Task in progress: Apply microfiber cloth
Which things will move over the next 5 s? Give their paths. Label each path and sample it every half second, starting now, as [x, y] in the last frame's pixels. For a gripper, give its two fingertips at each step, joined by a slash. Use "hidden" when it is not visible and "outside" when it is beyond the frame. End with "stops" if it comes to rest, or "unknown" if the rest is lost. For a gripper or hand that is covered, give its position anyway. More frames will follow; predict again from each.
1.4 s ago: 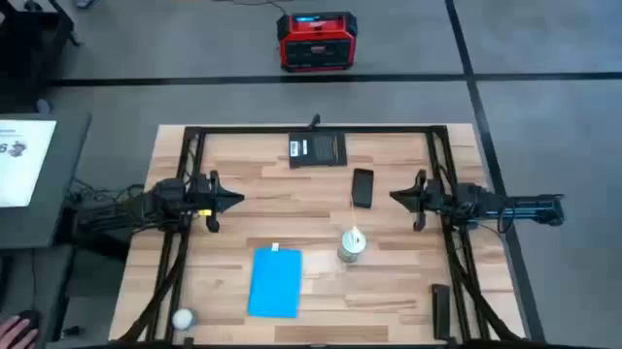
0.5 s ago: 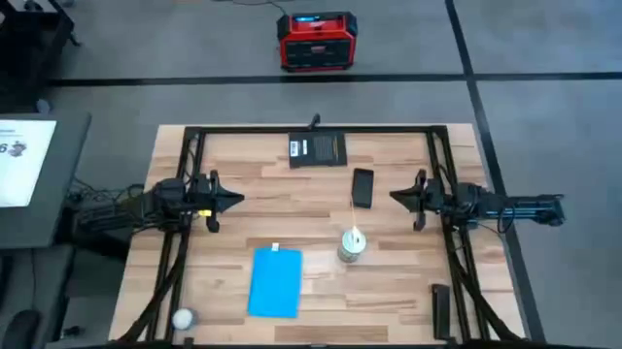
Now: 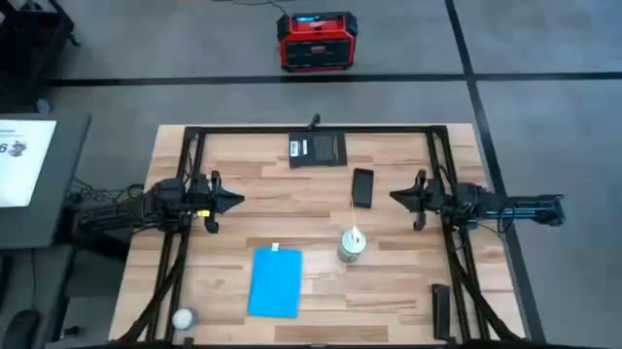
left gripper: [245, 200]/[245, 197] [258, 194]/[258, 189] [271, 188]/[272, 181] [288, 179]/[287, 169] [306, 168]/[305, 159] [326, 164]/[327, 156] [338, 169]/[341, 160] [344, 175]/[347, 167] [348, 174]/[349, 170] [374, 179]/[379, 174] [363, 186]/[366, 183]
right gripper: [389, 195]/[389, 192] [389, 195]/[389, 192] [389, 195]/[389, 192] [389, 195]/[389, 192] [390, 193]/[390, 190] [394, 191]/[394, 188] [396, 189]/[396, 186] [396, 188]/[396, 185] [396, 187]/[396, 184] [400, 184]/[400, 181] [401, 185]/[401, 182]

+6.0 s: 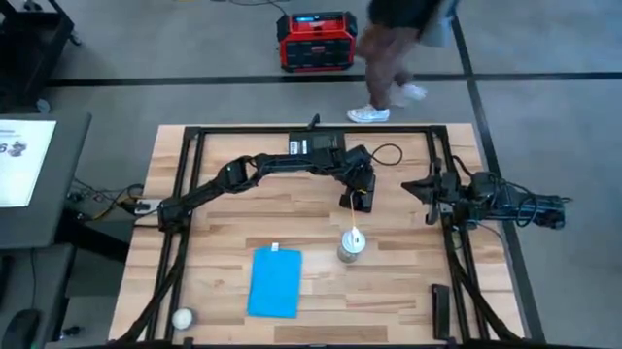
black smartphone: [363, 193] [357, 196] [352, 199] [347, 201] [331, 204] [323, 205] [321, 206] [318, 208] [314, 210] stops
left gripper: [363, 191]/[367, 188] [358, 194]/[362, 191] [353, 197]/[357, 194] [349, 200]/[353, 197] [333, 202]/[337, 199] [325, 203]/[329, 200] [324, 207]/[328, 204] [321, 207]/[325, 203] [317, 206]/[321, 202] [310, 206]/[313, 200] [298, 208]/[299, 199]
right gripper: [401, 186]/[401, 183] [401, 186]/[401, 183] [401, 187]/[401, 184] [401, 189]/[401, 186] [401, 191]/[401, 188] [400, 190]/[400, 187] [400, 190]/[400, 187] [398, 189]/[398, 186] [395, 189]/[395, 186] [387, 187]/[387, 184] [373, 184]/[373, 181]

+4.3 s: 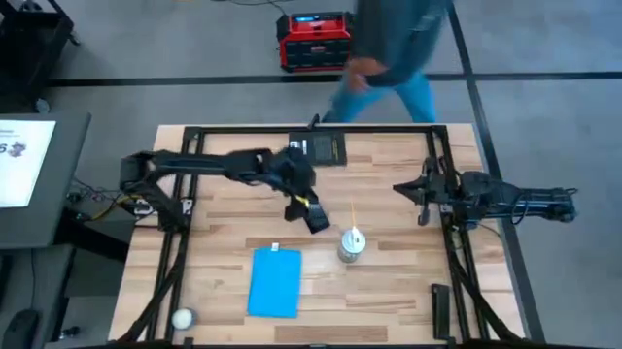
left gripper: [315, 206]/[319, 201] [303, 207]/[305, 200] [291, 209]/[291, 199] [289, 207]/[289, 200] [290, 204]/[290, 201] [294, 211]/[294, 208] [298, 211]/[298, 208] [300, 210]/[300, 207] stops
right gripper: [393, 188]/[393, 185] [378, 185]/[378, 183] [364, 183]/[364, 180] [350, 187]/[350, 185] [335, 194]/[335, 191] [336, 197]/[336, 194] [331, 201]/[331, 199] [328, 203]/[328, 200] [326, 206]/[326, 204] [322, 210]/[322, 207] [320, 213]/[320, 210]

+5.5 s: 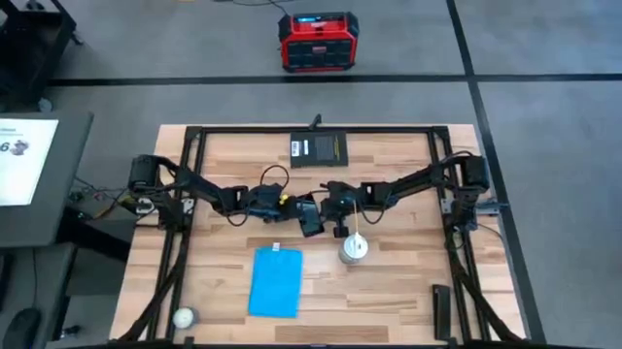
black smartphone: [309, 215] [308, 215] [298, 209] [298, 209] [296, 209] [295, 208] [298, 208] [301, 208] [298, 203] stops
right gripper: [320, 216]/[320, 213] [320, 216]/[320, 213] [319, 216]/[319, 213] [315, 214]/[315, 211] [307, 212]/[307, 209] [304, 212]/[304, 209] [308, 211]/[308, 208] [312, 208]/[312, 205] [308, 203]/[308, 200] [303, 199]/[303, 196] [299, 191]/[299, 188]

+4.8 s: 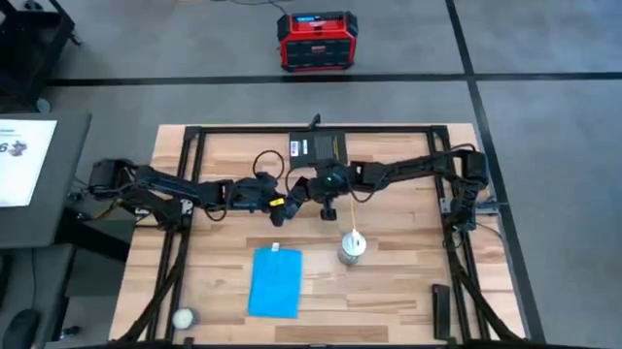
black smartphone: [294, 198] [294, 207] [296, 195] [298, 181] [298, 166] [303, 157] [315, 154] [316, 151] [318, 151] [324, 152] [330, 152]
left gripper: [294, 210]/[294, 202] [296, 214]/[295, 209] [298, 201]/[297, 197] [299, 187]/[298, 183] [299, 172]/[298, 169] [305, 162]/[304, 160] [317, 160]/[316, 157] [318, 157]/[317, 154] [320, 157]/[319, 154] [326, 158]/[325, 155] [332, 158]/[331, 155]
right gripper: [301, 197]/[301, 194] [296, 182]/[296, 179] [294, 173]/[294, 170] [312, 165]/[312, 162] [342, 169]/[342, 167] [351, 187]/[351, 184] [356, 197]/[356, 194] [360, 208]/[360, 205] [359, 217]/[359, 214] [358, 222]/[357, 218] [356, 227]/[355, 222]

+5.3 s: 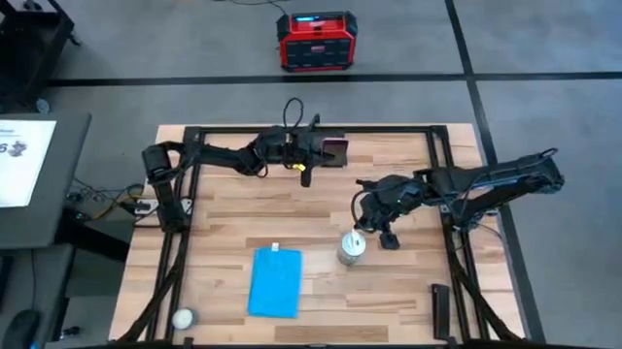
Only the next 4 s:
black smartphone: [333, 152] [334, 151] [336, 152] [338, 155] [338, 155] [334, 154] [326, 154] [319, 159] [315, 162]
left gripper: [335, 158]/[334, 155] [336, 157]/[335, 154] [338, 157]/[337, 154] [339, 160]/[339, 157] [339, 160]/[339, 157] [335, 159]/[334, 156] [325, 160]/[324, 157] [319, 165]/[318, 162] [316, 168]/[315, 165]

